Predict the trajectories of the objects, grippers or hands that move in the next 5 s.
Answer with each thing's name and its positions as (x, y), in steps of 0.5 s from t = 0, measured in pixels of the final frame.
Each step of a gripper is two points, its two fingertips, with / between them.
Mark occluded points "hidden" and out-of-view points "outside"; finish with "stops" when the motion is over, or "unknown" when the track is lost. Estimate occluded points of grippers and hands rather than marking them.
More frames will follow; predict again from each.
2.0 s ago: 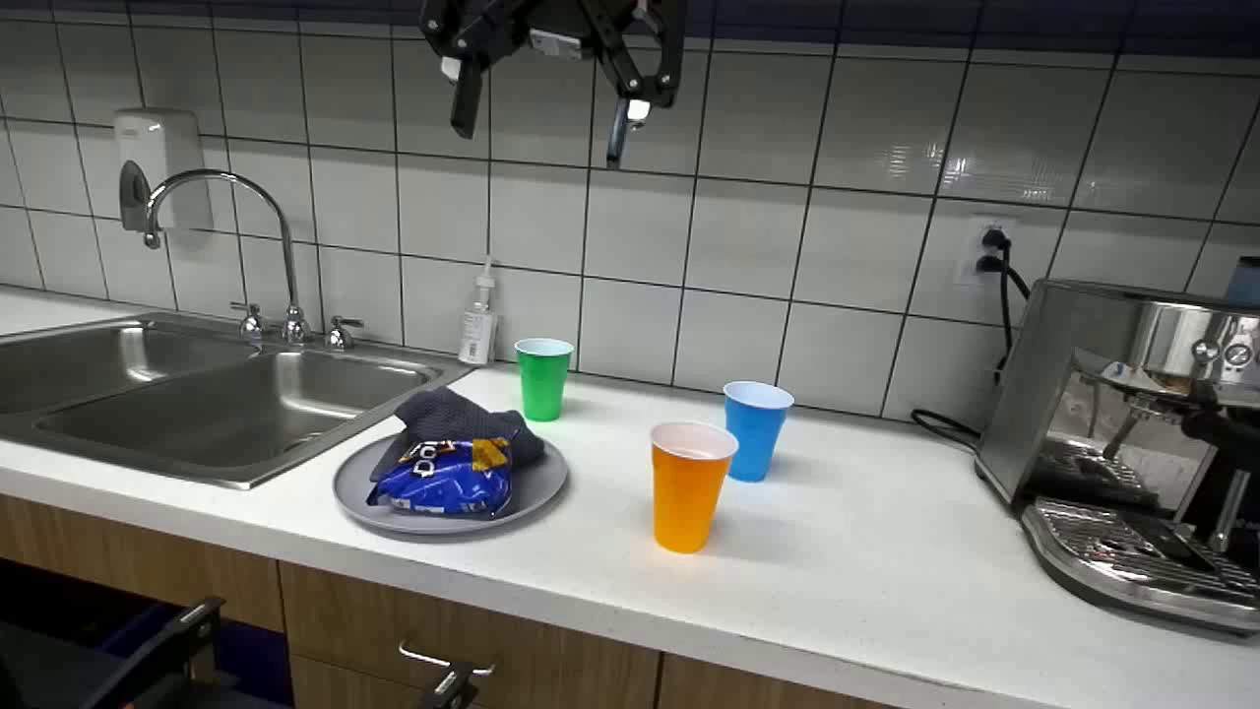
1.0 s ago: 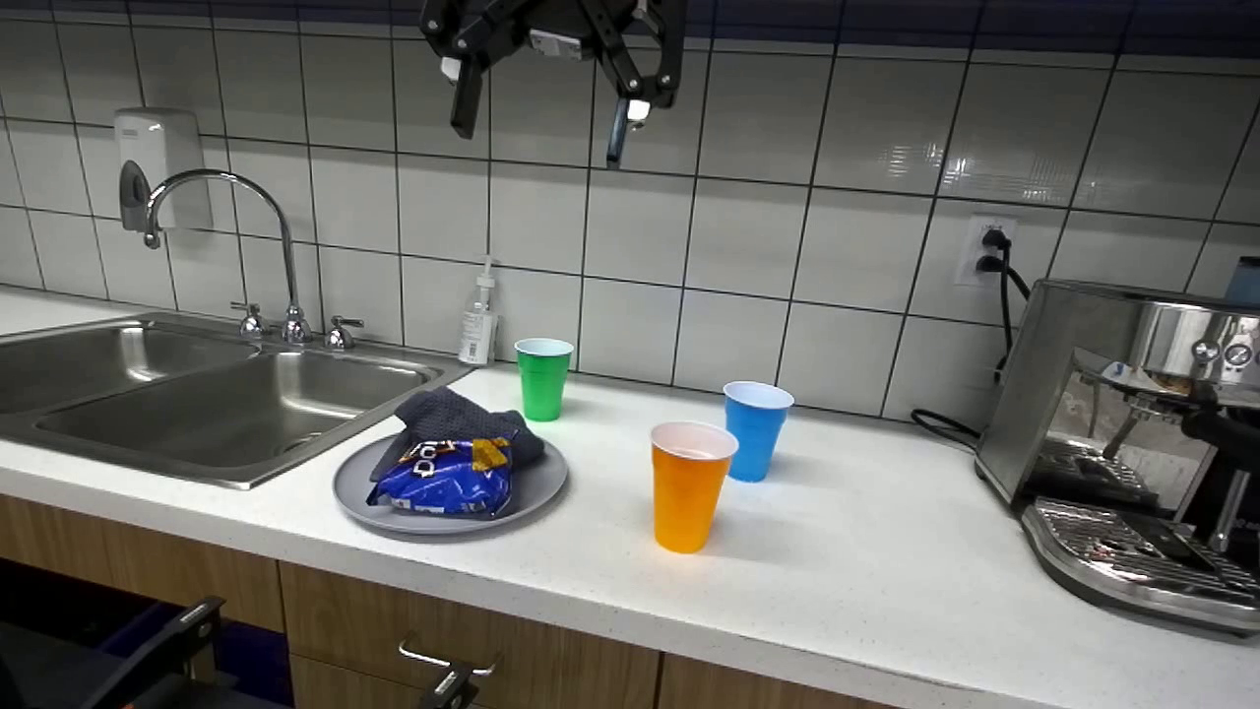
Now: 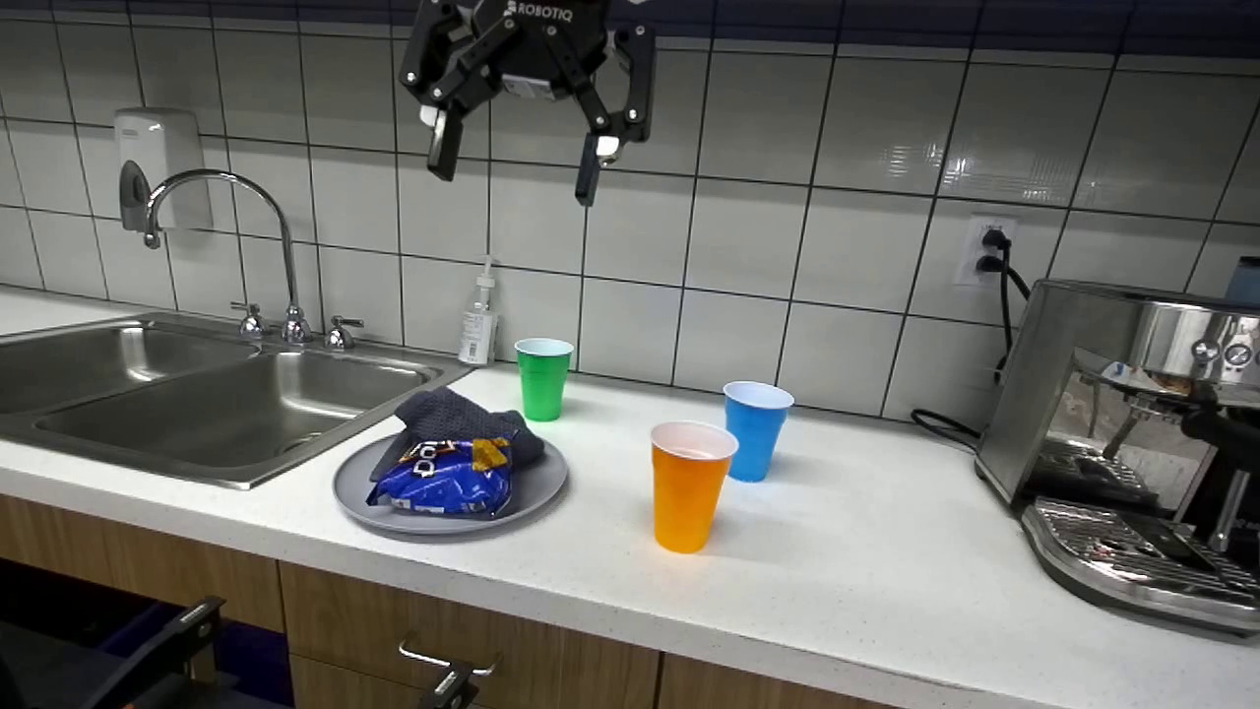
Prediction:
gripper: (585, 202)/(450, 176) (531, 235)/(408, 218) (474, 265)/(374, 249) (466, 312)/(389, 296) (456, 354)/(401, 331) (450, 408)/(415, 379) (450, 446)/(429, 411) (457, 464)/(440, 429) (461, 474)/(446, 440) (462, 476)/(449, 448) (461, 466)/(457, 458)

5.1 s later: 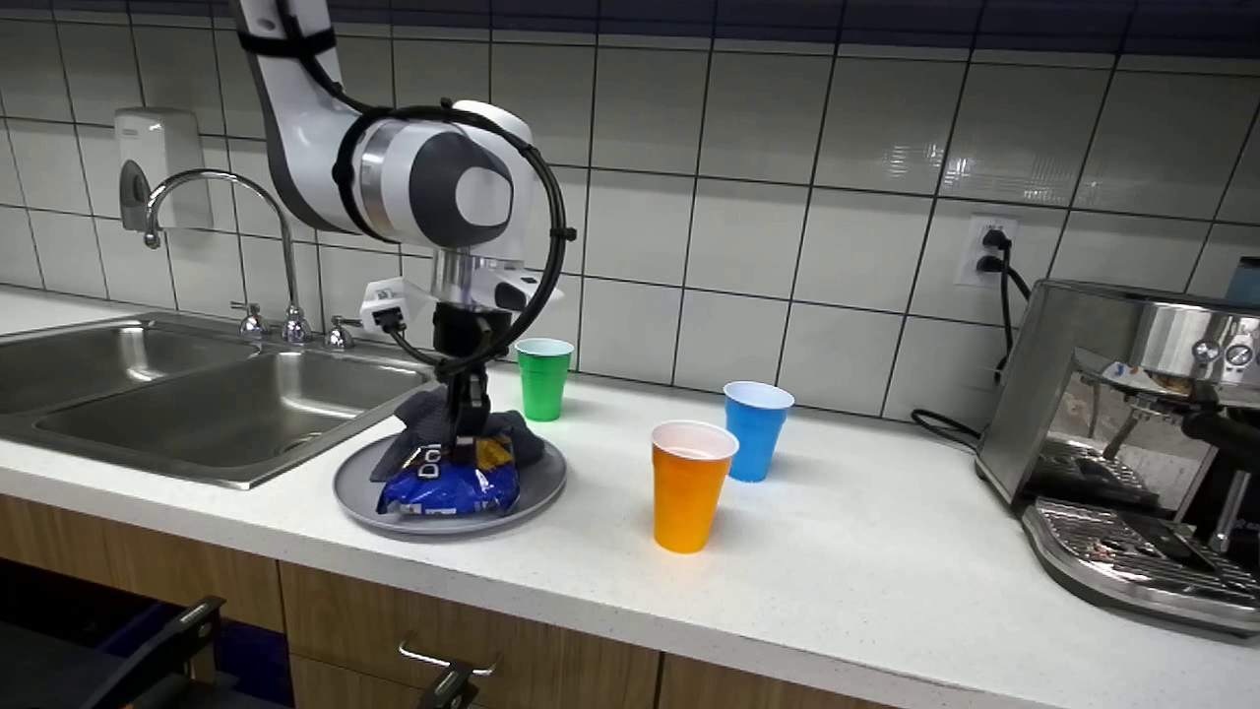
blue chip bag: (451, 477) (456, 475) (467, 440) (495, 391) (530, 367) (574, 365) (609, 371) (618, 399) (626, 413) (639, 412) (646, 414)
gripper: (461, 463)/(459, 460) (464, 461)/(464, 460) (473, 426)/(473, 426) (502, 375)/(502, 375) (535, 351)/(535, 351) (590, 337)/(589, 337) (615, 359)/(614, 359) (622, 393)/(622, 393) (630, 406)/(630, 405) (644, 402)/(644, 401) (655, 403)/(655, 403)

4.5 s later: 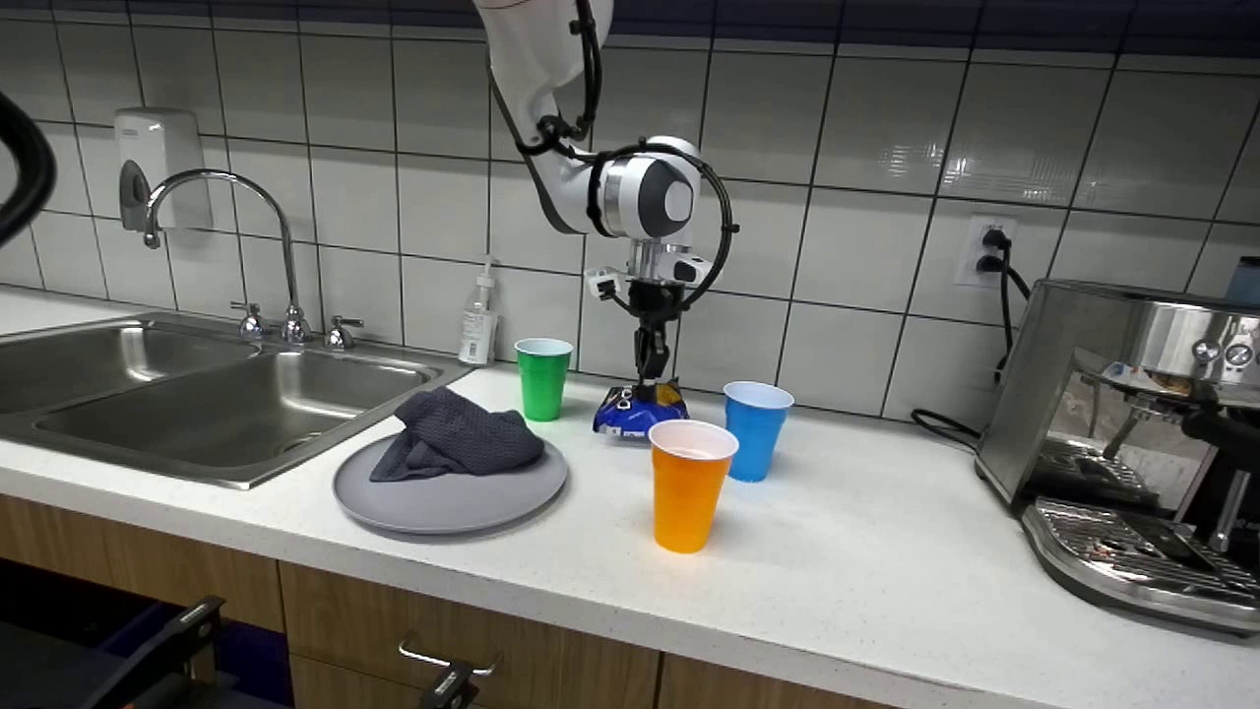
gripper: (646, 402)/(646, 401) (656, 404)/(655, 403) (661, 406)/(655, 395) (669, 384)/(657, 368) (670, 360)/(653, 346) (654, 349)/(631, 334) (602, 347)/(578, 331) (570, 350)/(546, 334) (567, 354)/(545, 338) (549, 363)/(533, 344) (511, 382)/(499, 359)

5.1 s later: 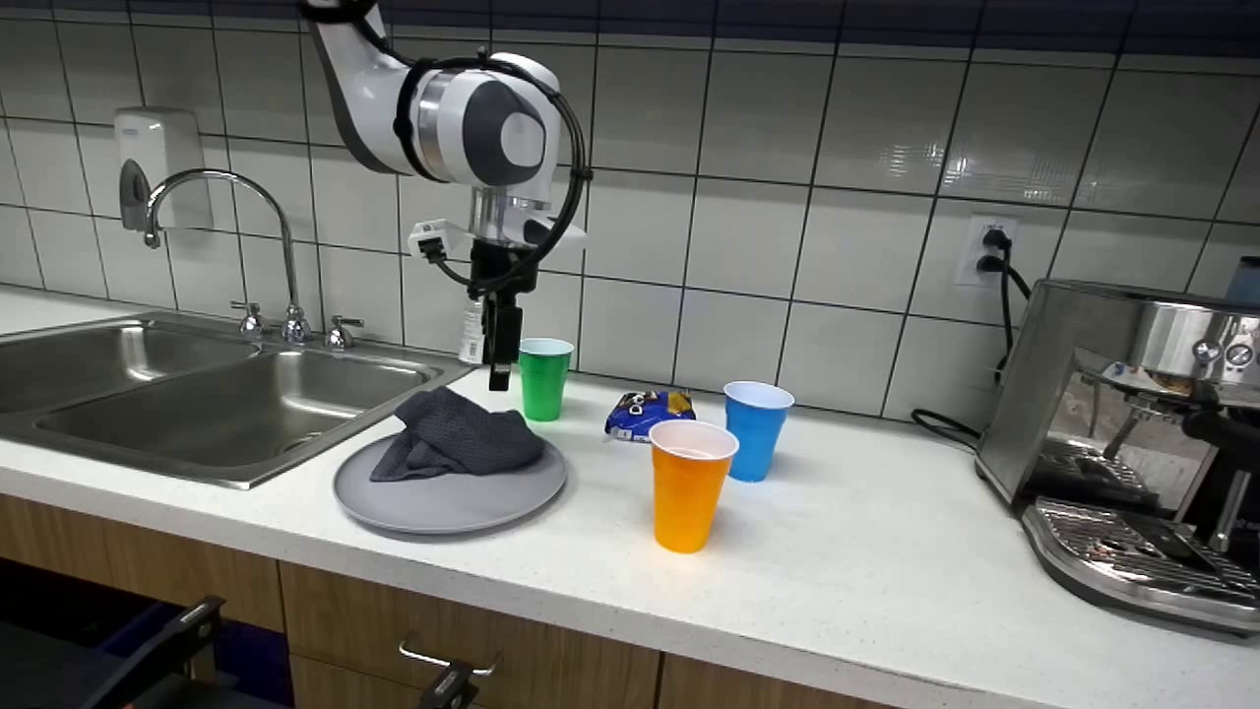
dark grey cloth: (457, 437) (457, 437) (457, 437) (458, 438) (460, 439) (460, 426) (457, 398) (453, 371) (436, 360) (429, 363) (428, 380)
gripper: (501, 390)/(490, 366) (481, 430)/(472, 405) (475, 461)/(468, 433) (480, 466)/(475, 444) (483, 459)/(483, 454) (483, 458)/(483, 455) (484, 425)/(483, 423) (474, 386)/(474, 384) (455, 372)/(454, 370) (450, 375)/(449, 373) (448, 393)/(447, 391)

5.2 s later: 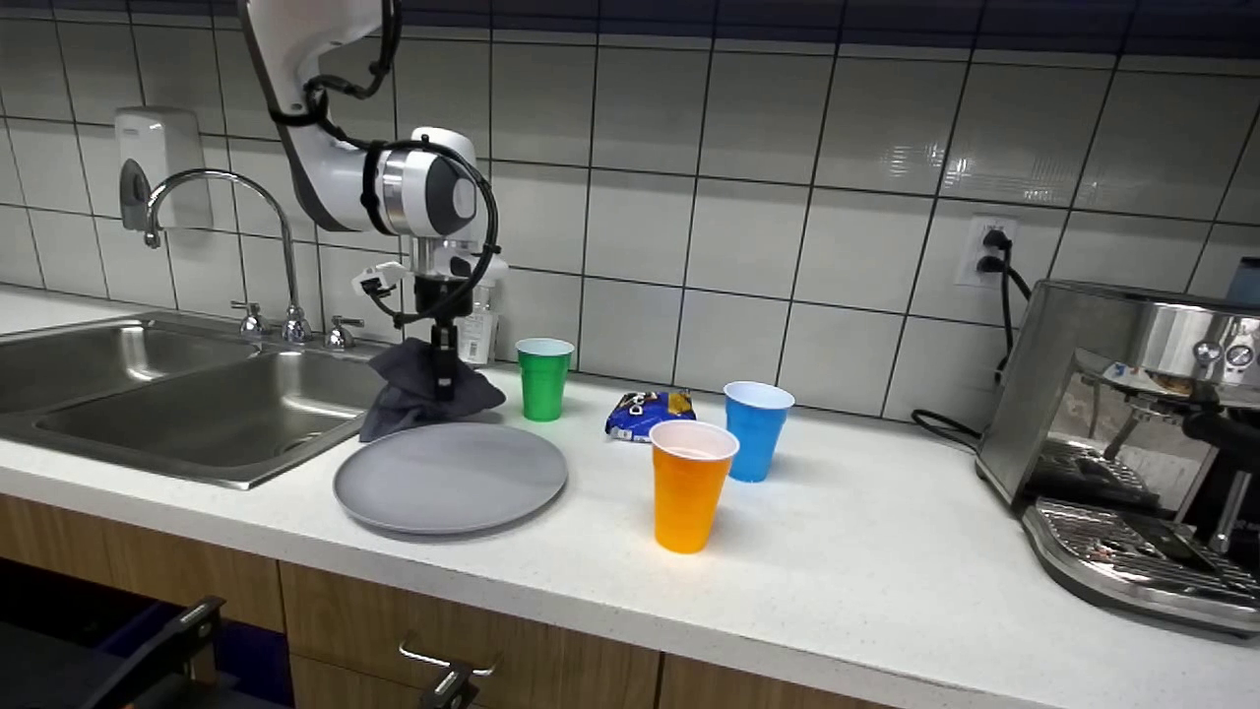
gripper: (446, 399)/(446, 398) (445, 406)/(445, 404) (450, 395)/(450, 383) (467, 346)/(466, 330) (494, 338)/(495, 322) (507, 358)/(514, 341) (512, 363)/(523, 346) (535, 343)/(546, 325) (547, 334)/(559, 316) (547, 335)/(559, 317) (544, 357)/(556, 338)

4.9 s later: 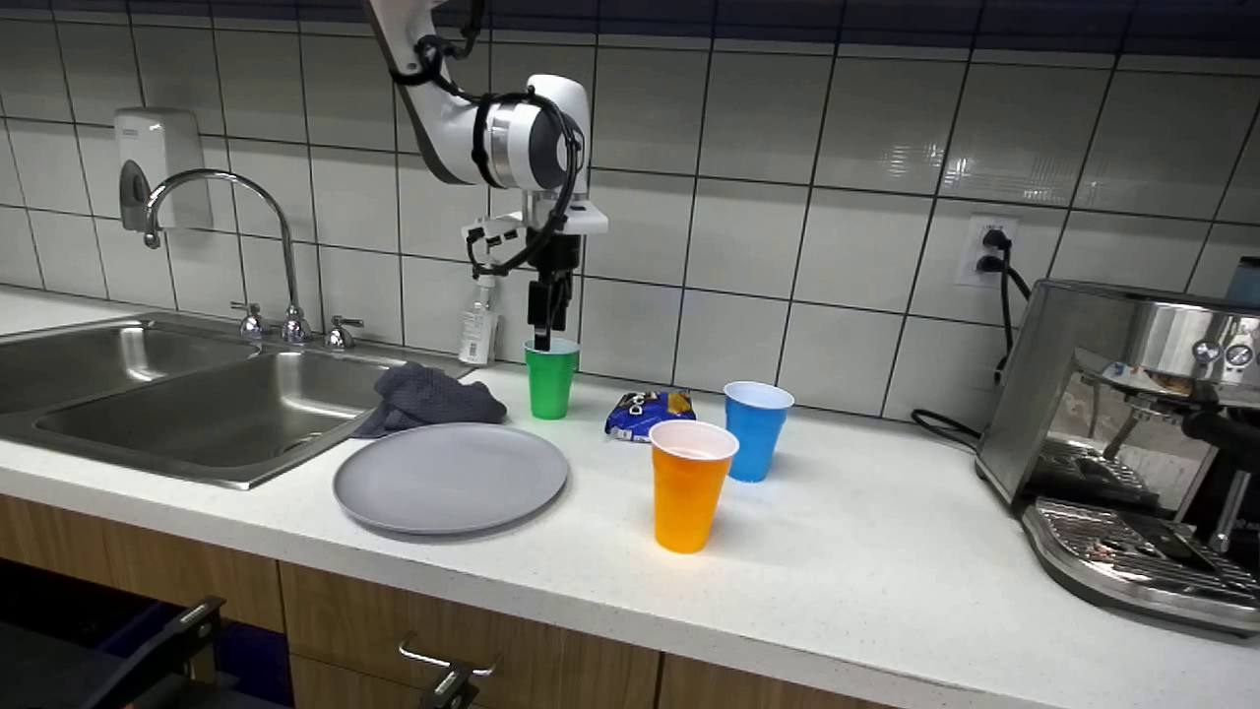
green plastic cup: (551, 376) (551, 376) (551, 376) (553, 378) (552, 364) (551, 350) (549, 335) (513, 347) (476, 360) (443, 373) (424, 387)
gripper: (546, 350)/(557, 331) (538, 370)/(550, 351) (541, 376)/(549, 363) (548, 373)/(549, 372) (558, 363)/(558, 362) (562, 342)/(563, 342) (544, 332)/(544, 332) (514, 332)/(515, 331) (471, 342)/(472, 341) (437, 367)/(438, 366) (418, 383)/(418, 382)

